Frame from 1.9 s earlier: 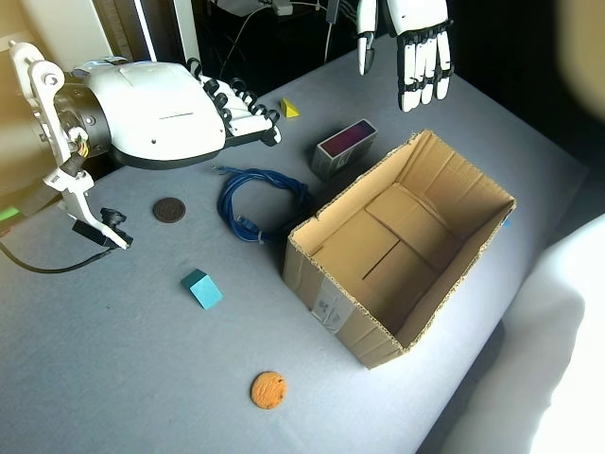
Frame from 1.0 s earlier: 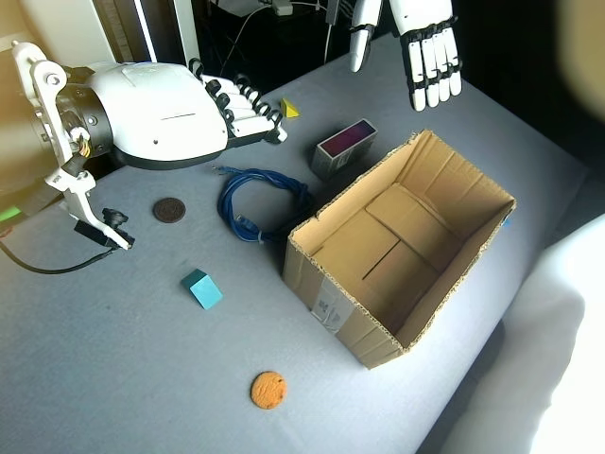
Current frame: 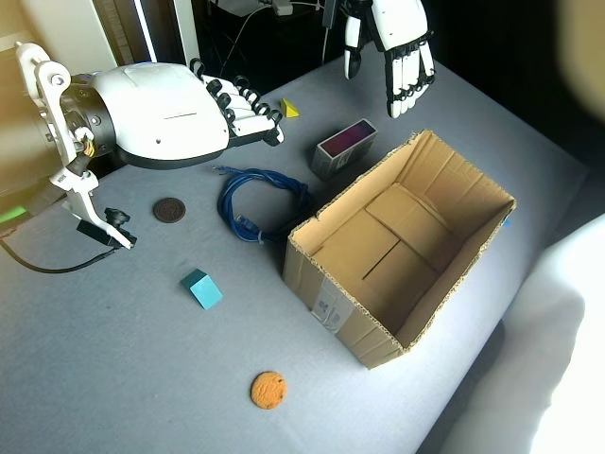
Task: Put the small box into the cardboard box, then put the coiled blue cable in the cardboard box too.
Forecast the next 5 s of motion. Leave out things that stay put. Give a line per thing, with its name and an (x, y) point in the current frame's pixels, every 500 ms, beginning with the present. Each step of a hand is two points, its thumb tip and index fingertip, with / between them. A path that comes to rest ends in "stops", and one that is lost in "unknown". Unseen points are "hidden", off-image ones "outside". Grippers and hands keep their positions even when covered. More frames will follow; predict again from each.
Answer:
small white and purple box: (344, 149) (344, 149) (344, 149) (343, 149) (341, 148) (338, 147) (335, 145) (326, 139) (328, 130) (356, 118) (392, 108)
left robot hand: (197, 142)/(250, 113) (195, 140)/(247, 112) (194, 137)/(245, 110) (192, 134)/(243, 107) (189, 129)/(241, 102) (187, 125)/(239, 98) stops
right robot hand: (348, 78)/(394, 116) (343, 88)/(390, 126) (338, 99)/(386, 135) (331, 107)/(378, 143) (322, 113)/(369, 150) (315, 119)/(361, 157) (312, 124)/(356, 164) (313, 125)/(339, 158) (322, 119)/(337, 144) (350, 108)/(366, 131) (383, 97)/(403, 118)

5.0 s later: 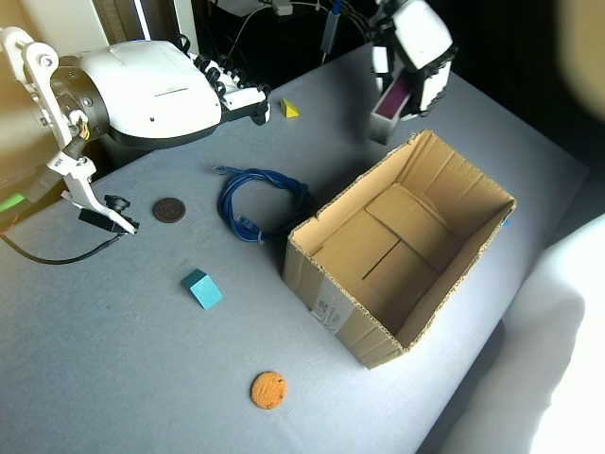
small white and purple box: (392, 108) (431, 98) (461, 96) (457, 115) (452, 133) (431, 148) (416, 170) (406, 236) (402, 272) stops
left robot hand: (186, 124)/(237, 96) (186, 123)/(238, 95) (186, 123)/(238, 96) (188, 127)/(240, 99) (190, 131)/(242, 103) (190, 131)/(243, 104) (194, 143)/(247, 117) (196, 162)/(250, 136) (196, 190)/(256, 156) (188, 217)/(248, 176) (187, 231)/(241, 188)
right robot hand: (383, 97)/(403, 118) (419, 90)/(442, 110) (447, 87)/(475, 106) (443, 101)/(469, 124) (440, 114)/(463, 143) (419, 128)/(438, 156) (415, 143)/(454, 175) (413, 148)/(486, 180) (423, 132)/(513, 161) (422, 110)/(496, 140) (399, 93)/(451, 130)

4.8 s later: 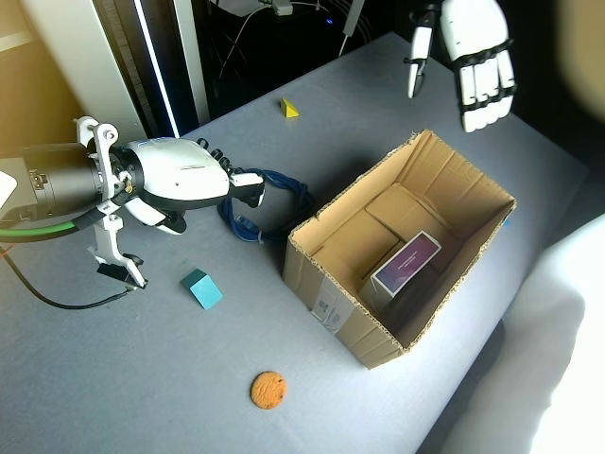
coiled blue cable: (265, 204) (265, 204) (265, 204) (265, 204) (265, 204) (265, 204) (265, 204) (264, 204) (264, 189) (270, 157) (286, 132)
left robot hand: (181, 232)/(236, 186) (196, 231)/(247, 190) (209, 232)/(255, 193) (212, 231)/(257, 195) (213, 228)/(259, 197) (217, 225)/(261, 198) (218, 223)/(260, 199) (223, 220)/(256, 199) (232, 208)/(252, 190) (238, 182)/(259, 163) (252, 167)/(275, 142)
right robot hand: (411, 96)/(469, 131) (382, 88)/(423, 129) (356, 78)/(384, 125) (345, 68)/(356, 114) (345, 64)/(339, 105) (343, 64)/(333, 105) (338, 64)/(324, 104) stops

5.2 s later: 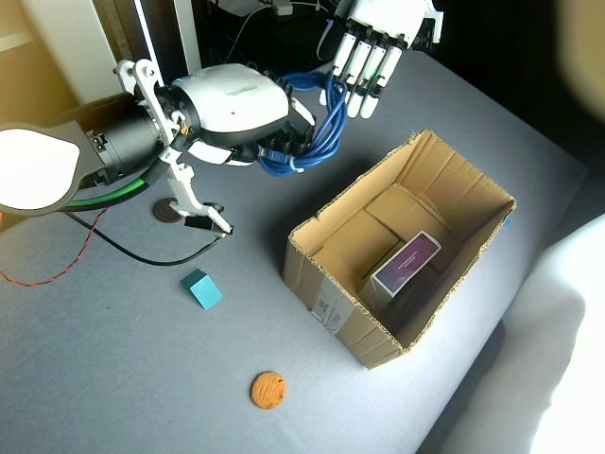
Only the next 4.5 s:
small white and purple box: (401, 271) (401, 271) (401, 271) (401, 271) (401, 271) (403, 275) (409, 283) stops
coiled blue cable: (297, 123) (361, 120) (408, 159) (433, 204) (435, 217) (428, 238) (412, 256) stops
left robot hand: (259, 163)/(285, 135) (310, 166)/(342, 135) (351, 197)/(385, 174) (376, 239)/(413, 219) (378, 249)/(420, 225) (369, 254)/(429, 221) (365, 248)/(441, 210) (357, 228)/(435, 178) (306, 178)/(374, 117) (251, 149)/(313, 96)

